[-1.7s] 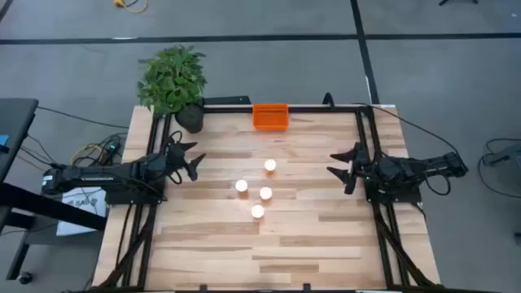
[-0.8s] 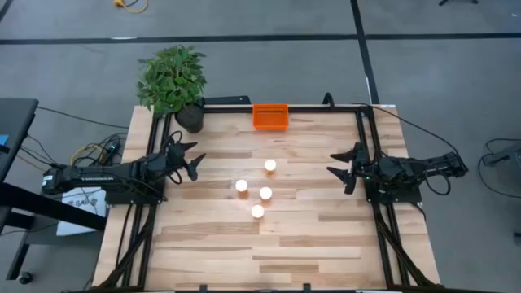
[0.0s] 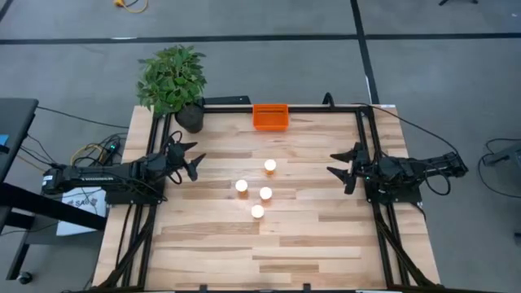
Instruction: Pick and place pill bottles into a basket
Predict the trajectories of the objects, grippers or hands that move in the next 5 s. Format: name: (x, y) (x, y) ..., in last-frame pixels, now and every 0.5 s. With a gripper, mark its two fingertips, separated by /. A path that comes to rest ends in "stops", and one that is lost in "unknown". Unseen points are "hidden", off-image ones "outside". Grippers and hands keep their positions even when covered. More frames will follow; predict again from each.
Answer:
robot's right gripper: (327, 167)/(331, 156) (327, 167)/(331, 156) (329, 161)/(332, 150) (349, 133)/(353, 123) (317, 142)/(322, 134) (301, 149)/(307, 139) (287, 147)/(294, 137) (285, 151)/(292, 141) (284, 161)/(290, 151) (277, 167)/(282, 156) (274, 172)/(278, 160)

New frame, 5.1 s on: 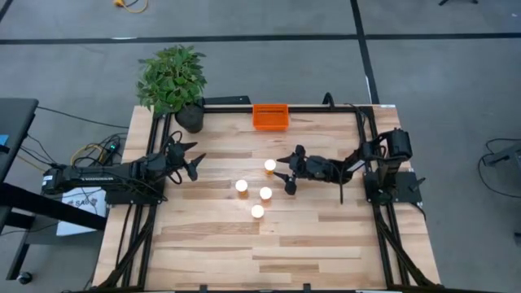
orange pill bottle with white cap: (270, 168) (270, 168) (270, 168) (270, 168) (269, 167) (269, 166) (268, 161) (268, 151) (269, 137) (274, 119) (279, 106)
robot's right gripper: (273, 172)/(276, 160) (272, 172)/(275, 160) (270, 171)/(272, 159) (267, 171)/(270, 159) (267, 171)/(270, 159) (268, 169)/(270, 159) (265, 164)/(267, 155) (264, 154)/(267, 145) (267, 139)/(271, 130) (271, 120)/(275, 111) (282, 102)/(286, 93)

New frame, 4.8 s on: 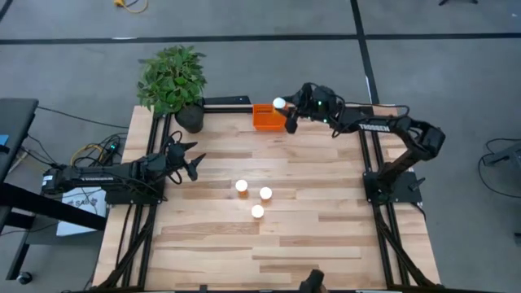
robot's right gripper: (277, 108)/(281, 99) (286, 96)/(290, 87) (276, 96)/(280, 88) (272, 106)/(276, 98) (276, 107)/(281, 100) (277, 108)/(282, 100) (277, 109)/(282, 102) (277, 108)/(283, 101) (275, 112)/(281, 106) stops

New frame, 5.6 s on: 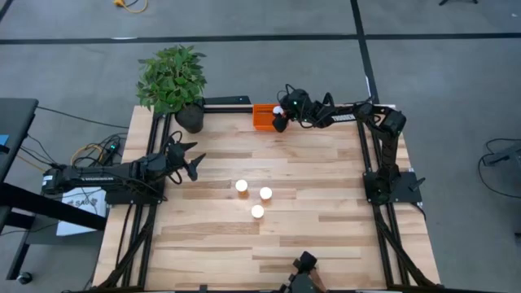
robot's right gripper: (274, 114)/(281, 106) (274, 112)/(281, 104) (270, 108)/(277, 99) (261, 120)/(265, 110) (276, 143)/(279, 133) (294, 170)/(295, 160) (289, 182)/(289, 172) (280, 189)/(280, 176) (272, 198)/(271, 185) (268, 198)/(268, 185) (266, 199)/(265, 186)

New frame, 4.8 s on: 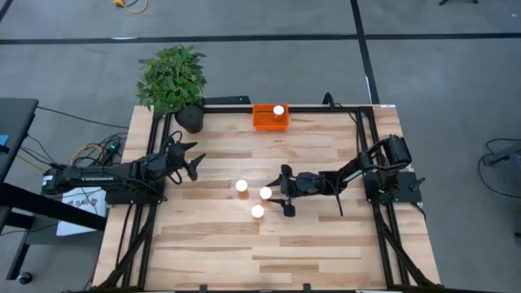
orange pill bottle with white cap: (265, 195) (265, 195) (265, 195) (263, 190) (261, 177) (269, 150) (278, 129) (281, 117) stops
robot's right gripper: (267, 199)/(266, 186) (265, 199)/(264, 186) (265, 198)/(264, 188) (263, 195)/(263, 185) (259, 181)/(260, 171) (265, 154)/(267, 144) (276, 131)/(280, 121) (279, 119)/(282, 110) stops

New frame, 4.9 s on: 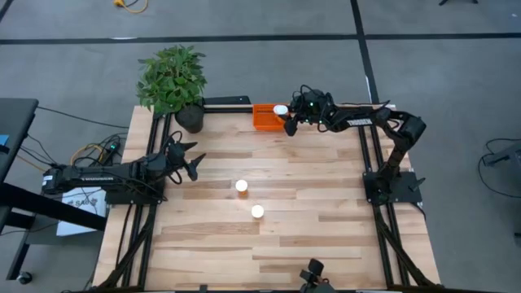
robot's right gripper: (280, 115)/(284, 108) (277, 121)/(281, 114) (277, 123)/(281, 116) (277, 125)/(281, 115) (277, 125)/(282, 115) (281, 119)/(286, 109) (301, 111)/(306, 99) (324, 124)/(330, 112) (330, 126)/(338, 116) (329, 130)/(337, 121) (329, 132)/(337, 123)

